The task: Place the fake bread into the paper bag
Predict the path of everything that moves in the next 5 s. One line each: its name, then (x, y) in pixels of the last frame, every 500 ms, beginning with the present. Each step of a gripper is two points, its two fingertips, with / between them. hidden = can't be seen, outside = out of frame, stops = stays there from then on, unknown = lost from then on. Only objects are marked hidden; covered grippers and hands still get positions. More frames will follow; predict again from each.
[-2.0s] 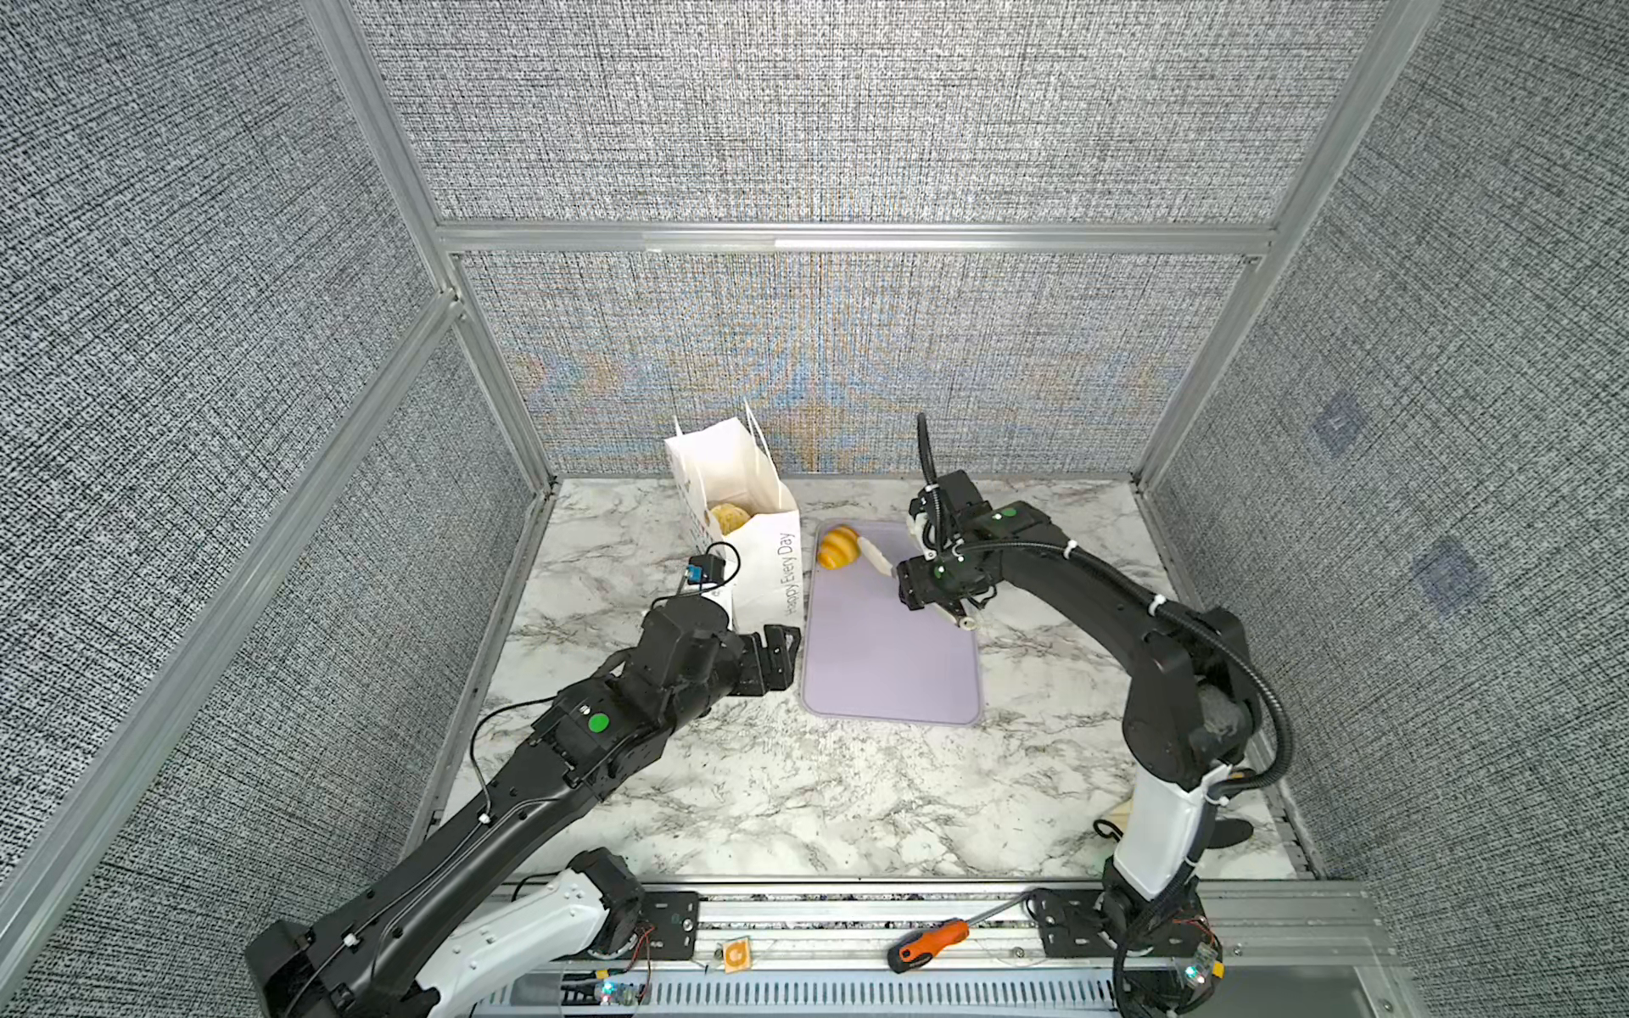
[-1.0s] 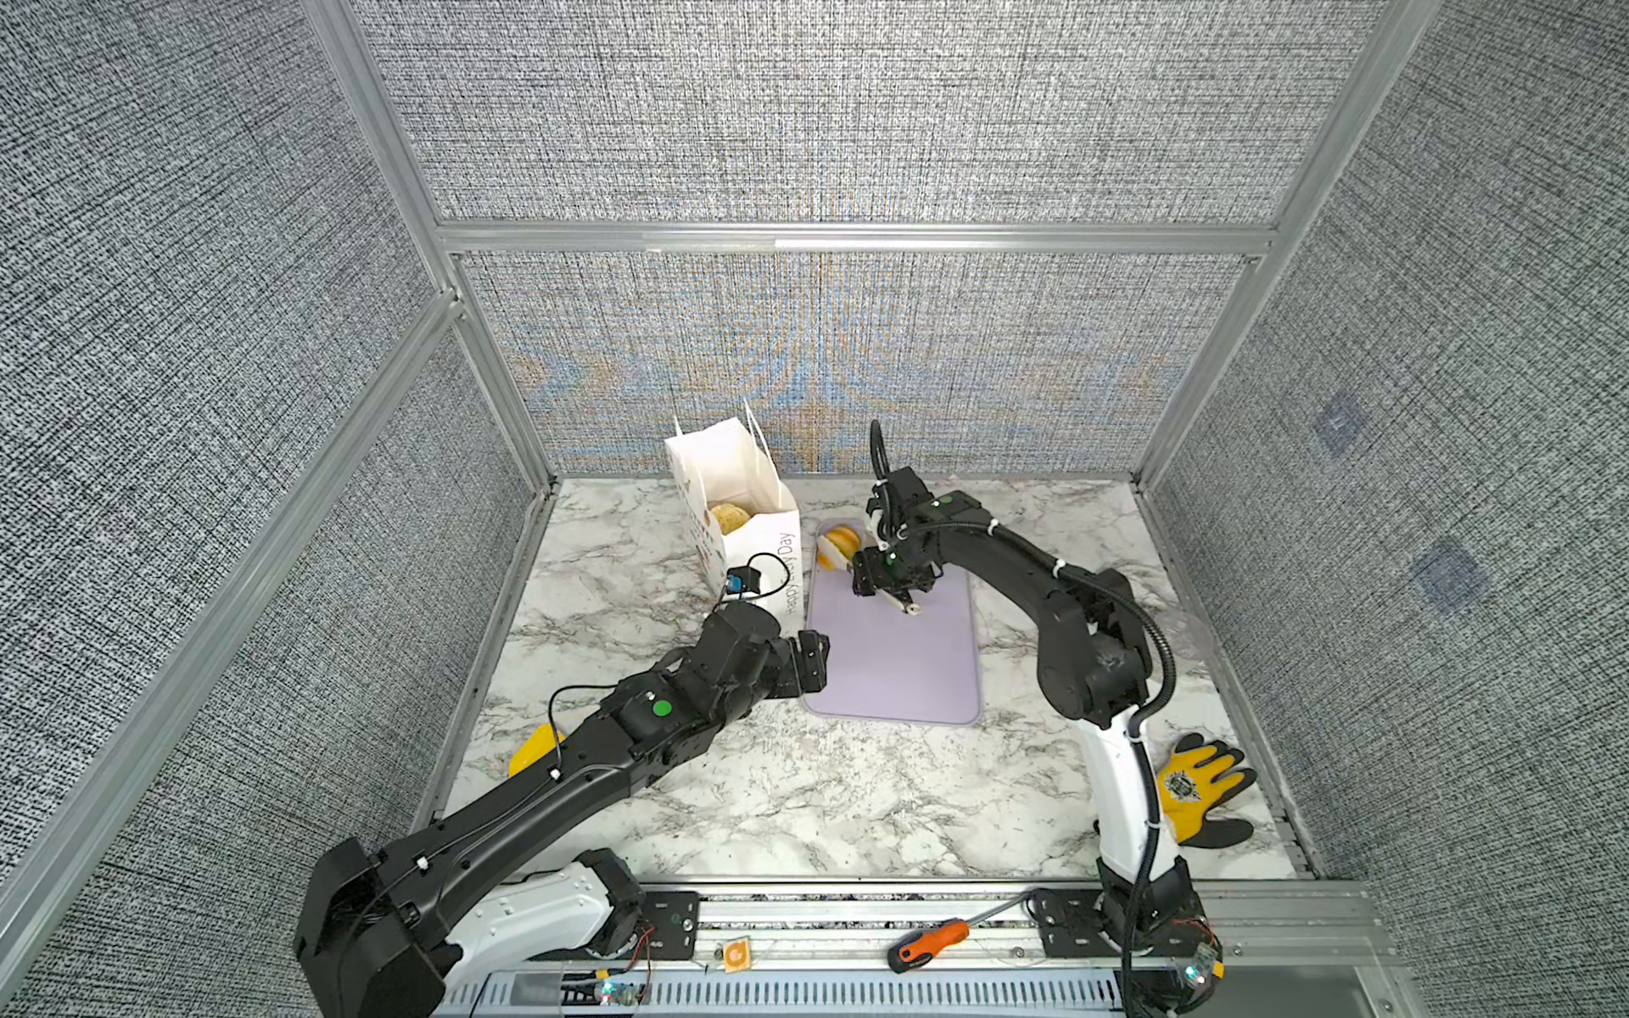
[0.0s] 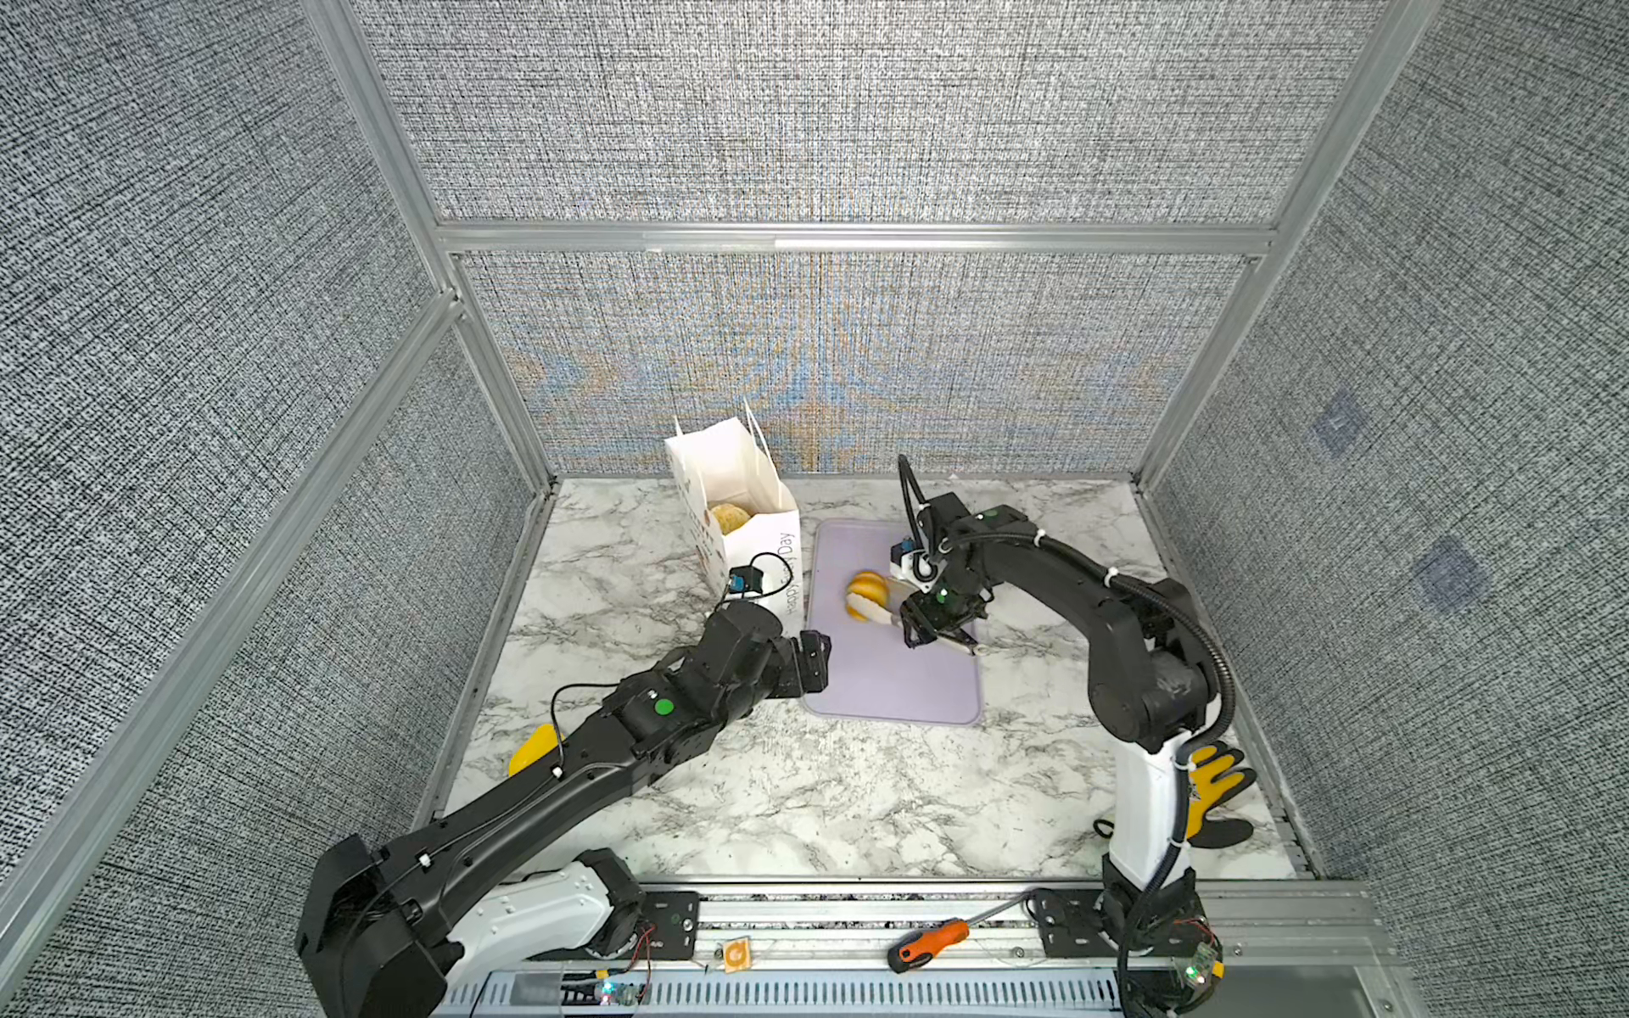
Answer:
yellow-orange fake bread: (868, 593) (868, 593) (863, 590) (871, 585) (881, 585) (885, 558) (884, 509) (866, 462) (784, 458) (734, 458) (729, 454)
white-tipped metal tongs: (911, 613) (909, 613) (893, 616) (899, 613) (911, 608) (922, 588) (926, 552) (913, 521) (843, 523) (793, 518) (782, 508)
robot's left gripper: (767, 647)/(828, 643) (768, 647)/(829, 644) (762, 652)/(824, 649) (756, 650)/(817, 646) (750, 641)/(814, 639) (734, 626)/(803, 627) (705, 607)/(782, 608) (676, 582)/(755, 581) (648, 575)/(729, 571) (634, 590)/(715, 585) (634, 597)/(715, 592)
robot's right gripper: (908, 643)/(938, 627) (904, 634)/(941, 623) (887, 641)/(926, 628) (898, 641)/(926, 626) (905, 633)/(928, 623) (910, 612)/(933, 605) (907, 575)/(931, 568) (896, 543)/(919, 535) (828, 545)/(849, 531) (772, 542)/(793, 528) (768, 530)/(790, 517)

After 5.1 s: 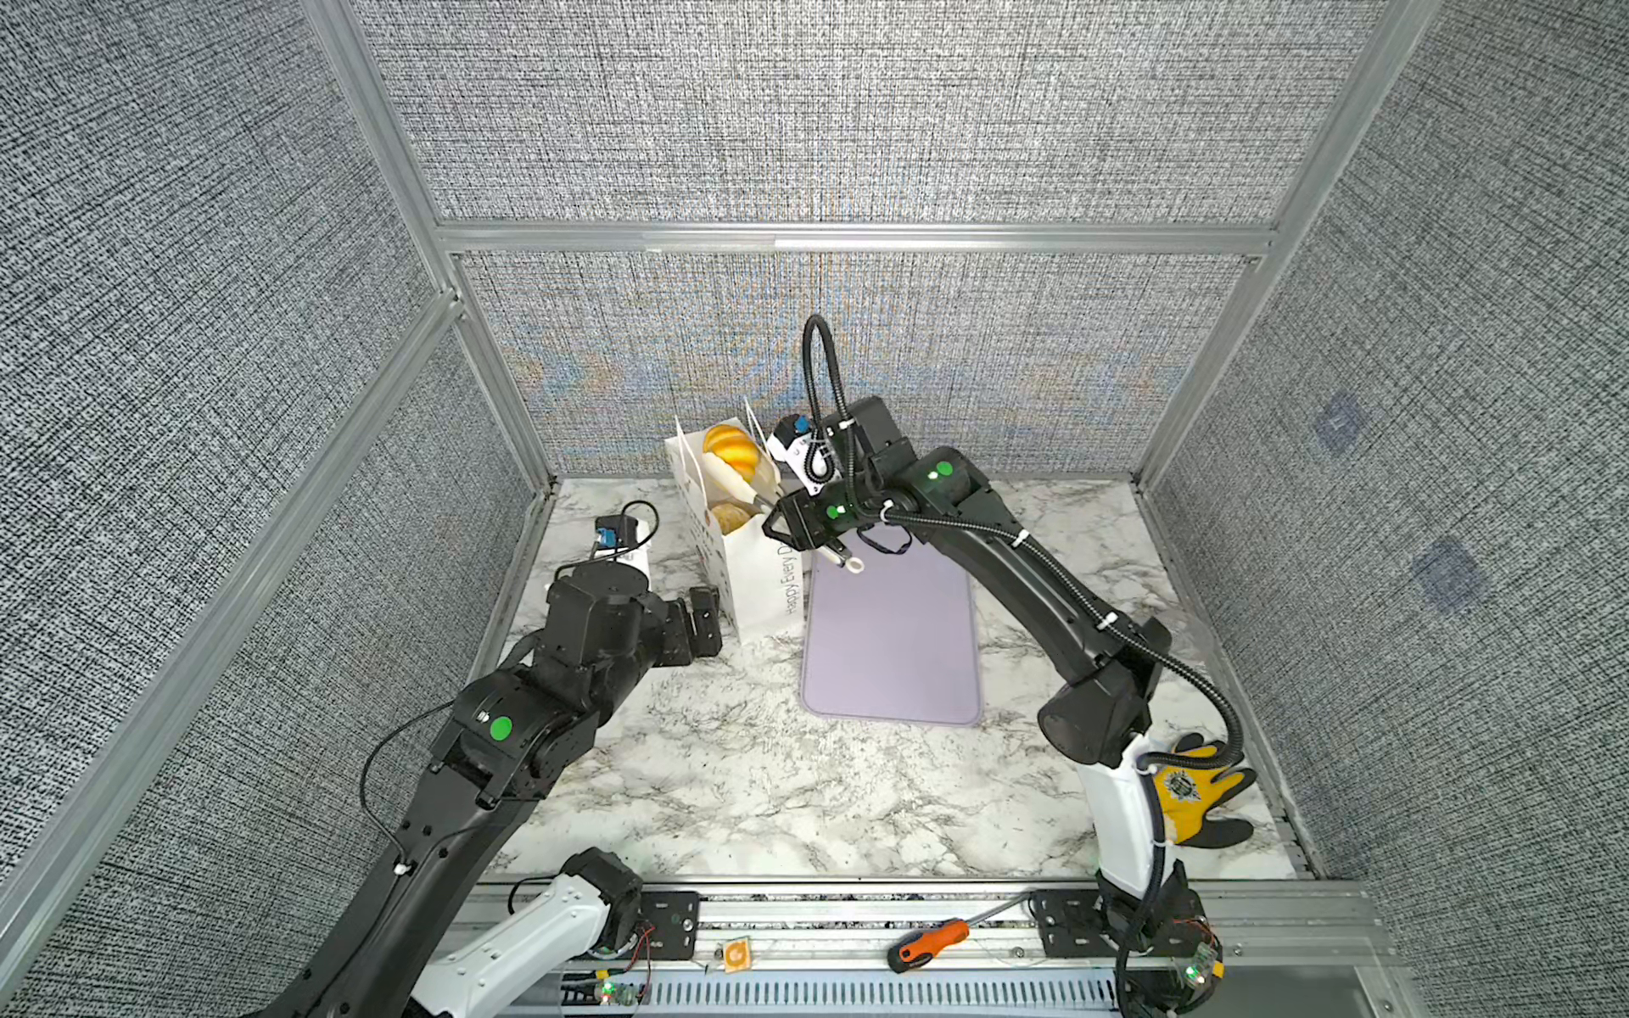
yellow-orange fake bread: (730, 453) (736, 522) stops
white-tipped metal tongs: (781, 506) (781, 501) (799, 496) (863, 504) (936, 548) (1008, 593) (1018, 603) stops
robot's left gripper: (635, 597)/(715, 592) (637, 597)/(717, 592) (647, 595)/(727, 592) (652, 596)/(730, 593) (657, 588)/(734, 584) (654, 593)/(732, 589) (649, 603)/(726, 596) (650, 609)/(726, 603) (653, 608)/(730, 603) (650, 618)/(725, 612) (620, 630)/(693, 618)
robot's right gripper: (765, 528)/(789, 516) (764, 530)/(800, 512) (780, 524)/(817, 503) (843, 531)/(884, 507) (937, 551)/(984, 536) (993, 613)/(1042, 611) (1000, 630)/(1048, 634) (994, 622)/(1041, 628) (989, 629)/(1047, 634) (1008, 626)/(1070, 628) (1039, 647)/(1105, 647)

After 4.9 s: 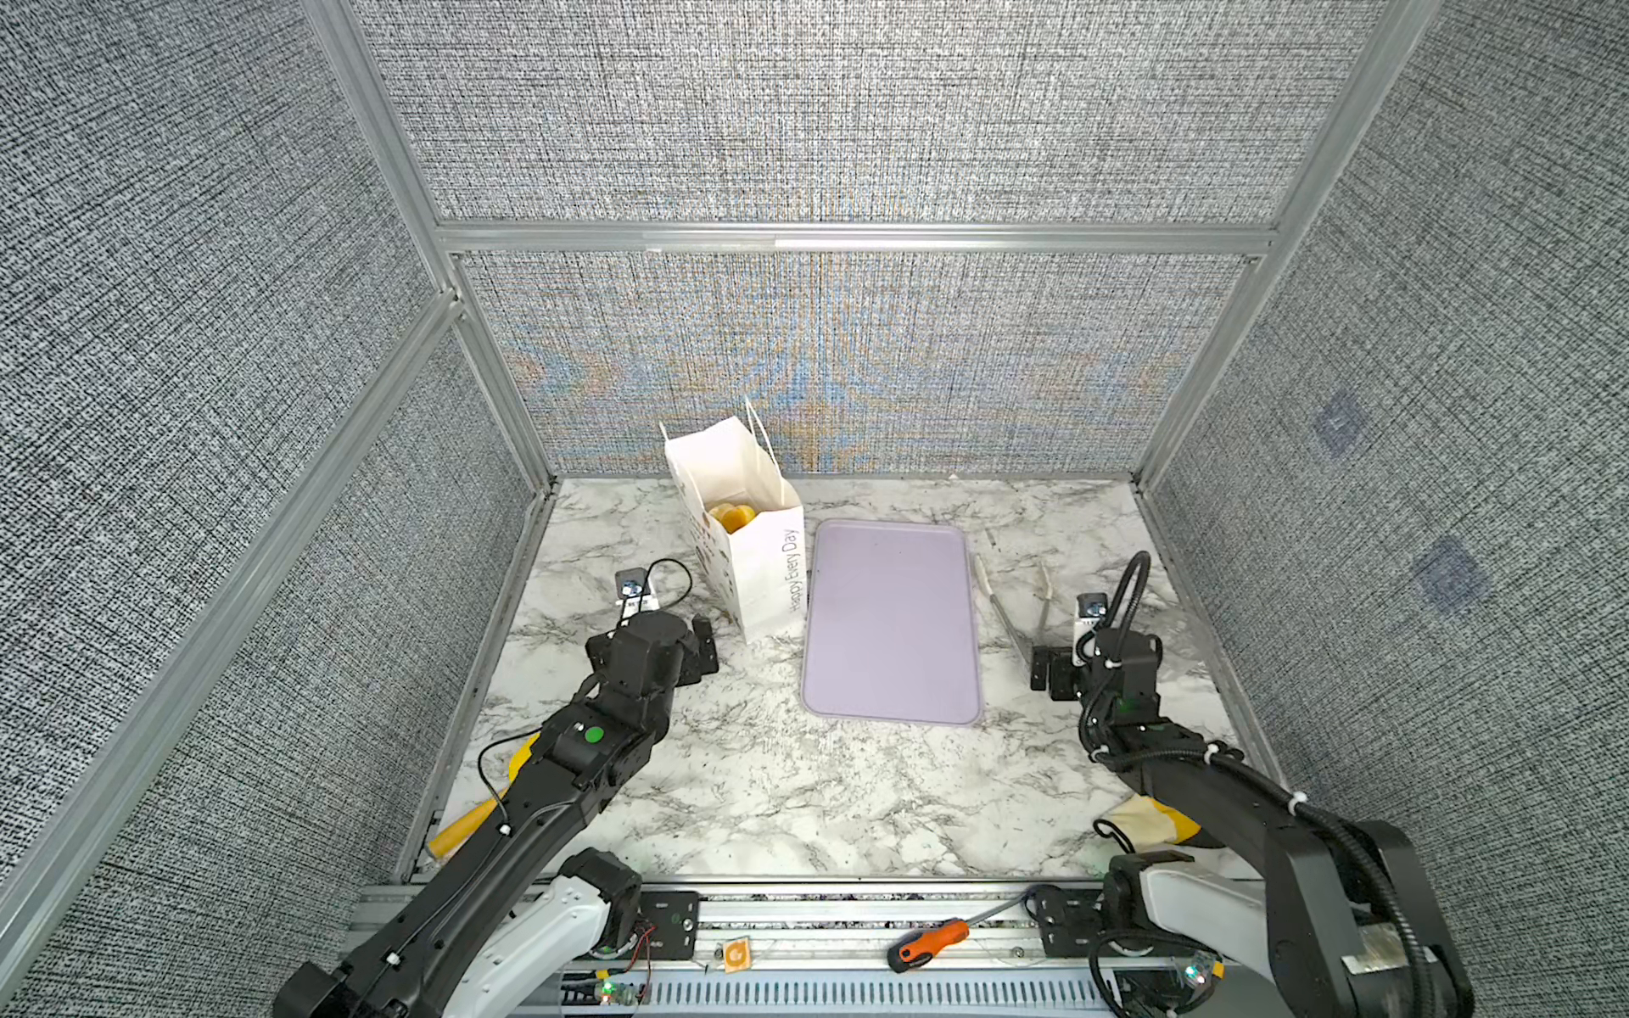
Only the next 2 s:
robot's left gripper: (623, 631)/(697, 619) (608, 631)/(679, 620) (576, 637)/(641, 629) (587, 624)/(653, 618) (585, 622)/(652, 615)
robot's right gripper: (1035, 646)/(1100, 644) (1040, 633)/(1103, 636) (1054, 611)/(1118, 621) stops

